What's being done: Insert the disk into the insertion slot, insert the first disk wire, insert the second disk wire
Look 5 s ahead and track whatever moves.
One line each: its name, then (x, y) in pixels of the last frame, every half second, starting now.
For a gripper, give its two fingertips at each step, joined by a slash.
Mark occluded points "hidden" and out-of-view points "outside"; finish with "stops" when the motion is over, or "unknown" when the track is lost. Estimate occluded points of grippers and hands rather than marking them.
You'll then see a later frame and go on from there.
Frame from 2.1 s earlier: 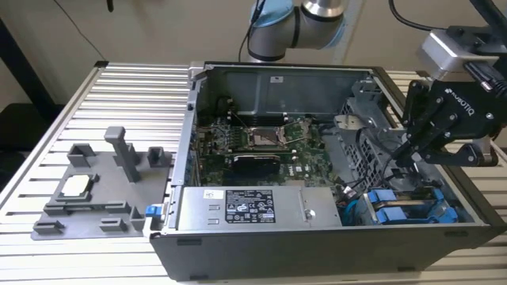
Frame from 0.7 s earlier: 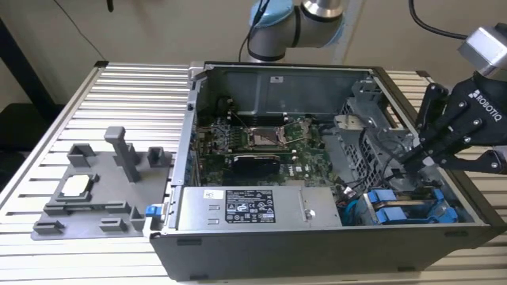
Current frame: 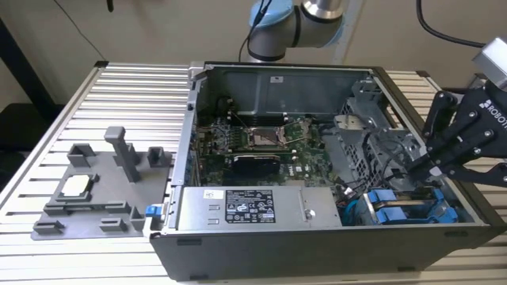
gripper: (413, 173)/(415, 177) (410, 168)/(412, 172) (411, 171)/(413, 175) (412, 174)/(414, 178) (411, 176)/(413, 180) (410, 178)/(412, 182) (410, 178)/(412, 182) (409, 179)/(411, 183) stops

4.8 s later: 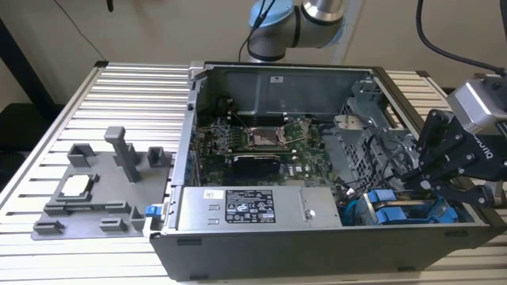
gripper: (407, 182)/(409, 186) (407, 183)/(408, 186) (406, 184)/(407, 188) (405, 185)/(406, 189) (404, 186)/(406, 190) (405, 187)/(406, 191) (405, 187)/(406, 191) (404, 188)/(406, 191) (403, 189)/(405, 193) (402, 187)/(405, 195) (402, 183)/(406, 196)

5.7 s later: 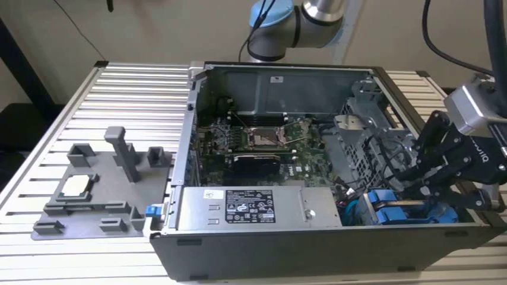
gripper: (405, 179)/(409, 192) (408, 175)/(413, 188) (412, 170)/(417, 183) (415, 168)/(421, 182) (421, 178)/(427, 191) (426, 179)/(433, 192) (432, 178)/(439, 191) (433, 175)/(442, 191) (432, 167)/(446, 195) (432, 170)/(444, 192) (436, 176)/(440, 185)

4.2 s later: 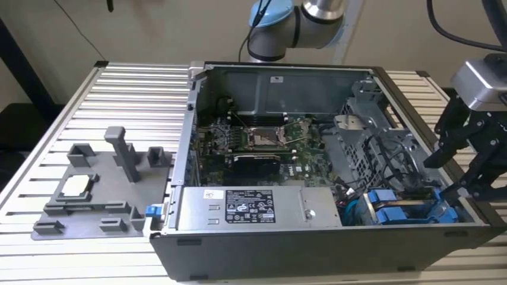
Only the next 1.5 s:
gripper: (431, 166)/(447, 196) (433, 172)/(443, 190) (437, 177)/(440, 182) (439, 179)/(439, 180)

